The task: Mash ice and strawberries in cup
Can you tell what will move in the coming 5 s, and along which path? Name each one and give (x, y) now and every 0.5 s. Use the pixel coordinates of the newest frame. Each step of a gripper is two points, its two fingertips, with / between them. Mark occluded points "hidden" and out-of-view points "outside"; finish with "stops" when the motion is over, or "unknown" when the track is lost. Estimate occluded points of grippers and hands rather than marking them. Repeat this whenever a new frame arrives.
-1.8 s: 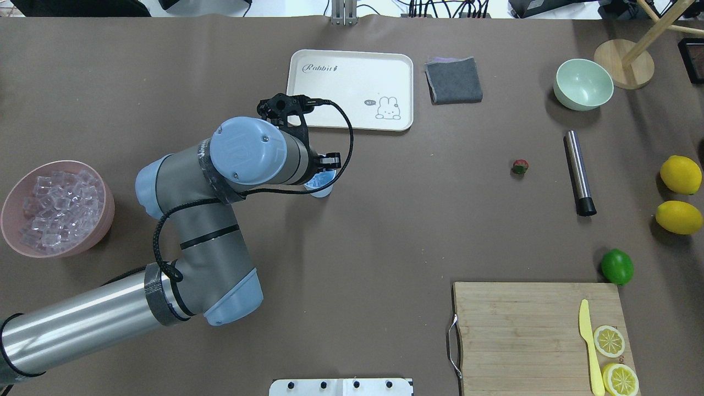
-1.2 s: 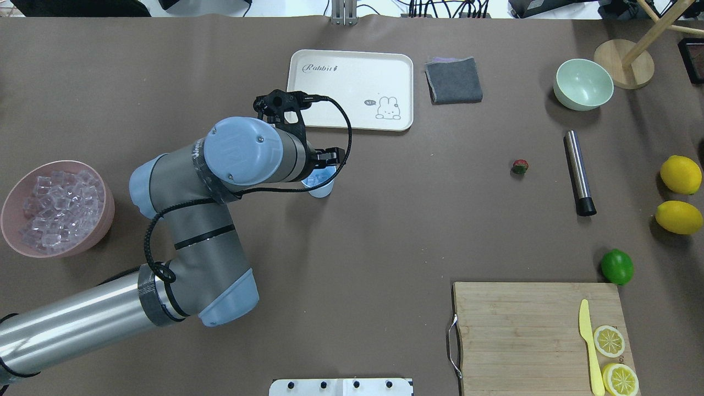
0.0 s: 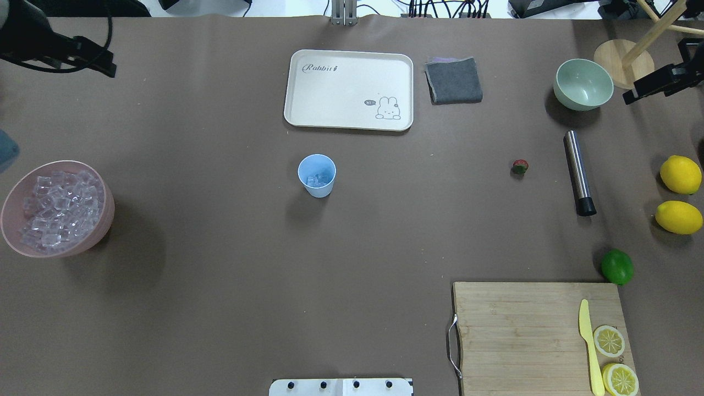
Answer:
robot's left gripper: (65, 63)/(115, 71) (18, 68)/(65, 80) (15, 68)/(61, 80) (16, 66)/(63, 78) (17, 63)/(64, 76) (17, 63)/(64, 75) (18, 63)/(64, 75) (17, 63)/(63, 74) (4, 59)/(52, 69) outside/(31, 65) outside/(18, 65)
robot's right gripper: (624, 100)/(660, 93) (551, 123)/(588, 117) (512, 149)/(548, 144) (499, 163)/(535, 159) (499, 166)/(534, 161) (507, 167)/(527, 165) (514, 153)/(527, 152) (482, 107)/(496, 107) (378, 112)/(392, 112) (316, 143)/(331, 142) (307, 161)/(322, 160)

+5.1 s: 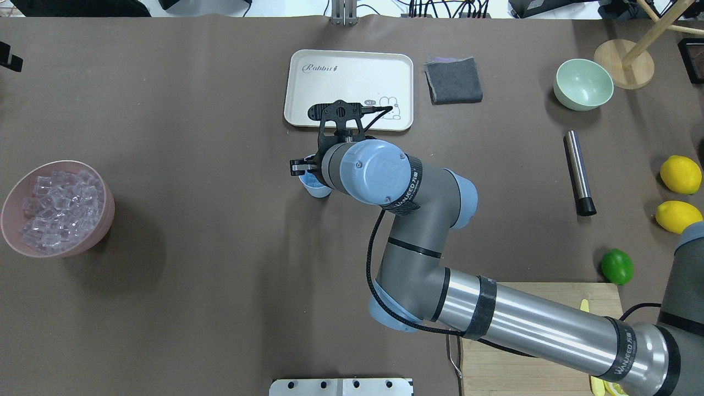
robot's left gripper: outside/(18, 65) outside/(18, 65) outside/(18, 64) outside/(19, 60) outside/(23, 58) outside/(26, 56) outside/(27, 54) outside/(29, 51) outside/(32, 45) outside/(34, 43) outside/(36, 40)
robot's right gripper: (306, 163)/(321, 162) (299, 169)/(330, 167) (303, 157)/(347, 158) (410, 111)/(454, 111) (553, 108)/(597, 107) (592, 114)/(635, 115) (582, 122)/(621, 121) (557, 132)/(594, 131) (553, 140)/(590, 138) (555, 144)/(592, 142) (558, 148)/(584, 147)

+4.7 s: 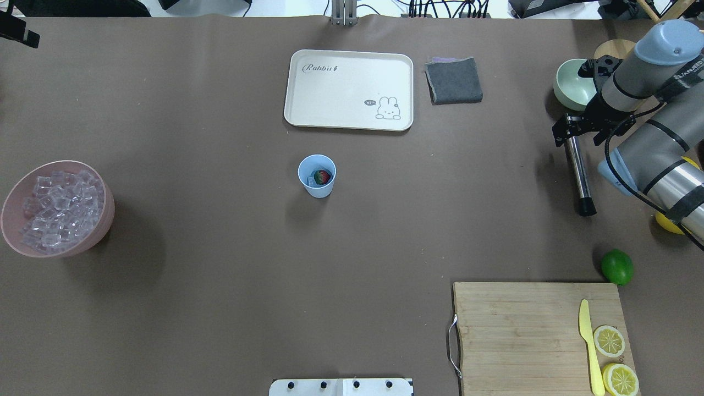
steel muddler with black tip: (579, 174) (579, 169) (579, 165) (579, 127) (554, 86) (482, 83) (387, 101) (323, 111) (302, 110) (308, 124) (305, 130)
robot's left gripper: outside/(35, 41) outside/(36, 41) outside/(36, 41) outside/(35, 44) outside/(15, 58) outside outside outside outside stops
robot's right gripper: (555, 145)/(591, 144) (562, 149)/(578, 148) (563, 144)/(574, 143) (566, 98)/(577, 98) (549, 48)/(561, 47) (483, 38)/(493, 34) (370, 79)/(380, 73) (304, 72)/(317, 66) (288, 83)/(301, 77) (294, 99)/(306, 93) (298, 115)/(309, 109)

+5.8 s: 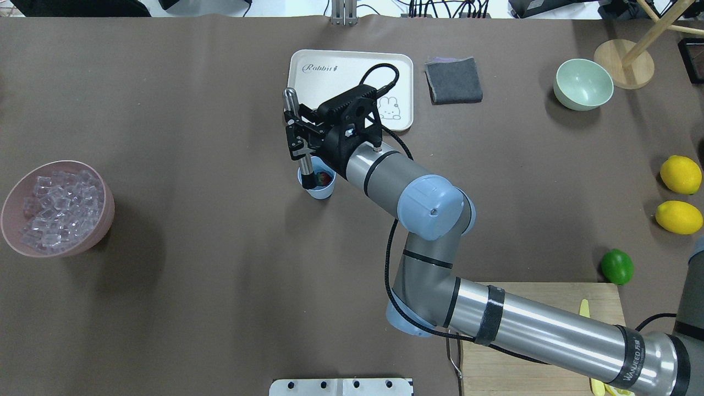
steel muddler with black tip: (300, 139) (301, 126) (301, 113) (304, 117) (307, 125) (304, 104) (315, 65) (382, 57) (471, 63) (560, 70) (586, 99)
robot's right gripper: (285, 113)/(297, 107) (283, 79)/(296, 73) (287, 77)/(300, 72) (295, 102)/(307, 97) (297, 111)/(309, 105) (288, 76)/(301, 71) (297, 25)/(311, 20) outside outside (579, 21)/(592, 22) (569, 69)/(581, 69)

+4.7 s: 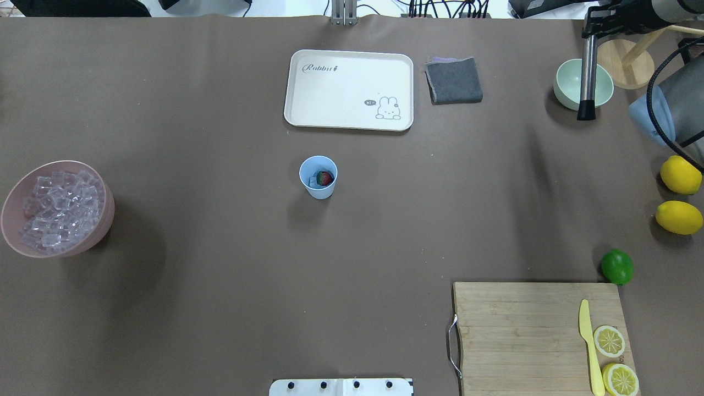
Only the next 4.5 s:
steel muddler with black tip: (588, 72) (585, 112) (582, 153) (587, 178) stops
robot's right gripper: (581, 35)/(593, 36) (560, 89)/(572, 89) (555, 137)/(566, 135) (569, 151)/(581, 150) (562, 150)/(593, 147) (577, 122)/(618, 118) (682, 105)/outside outside outside outside

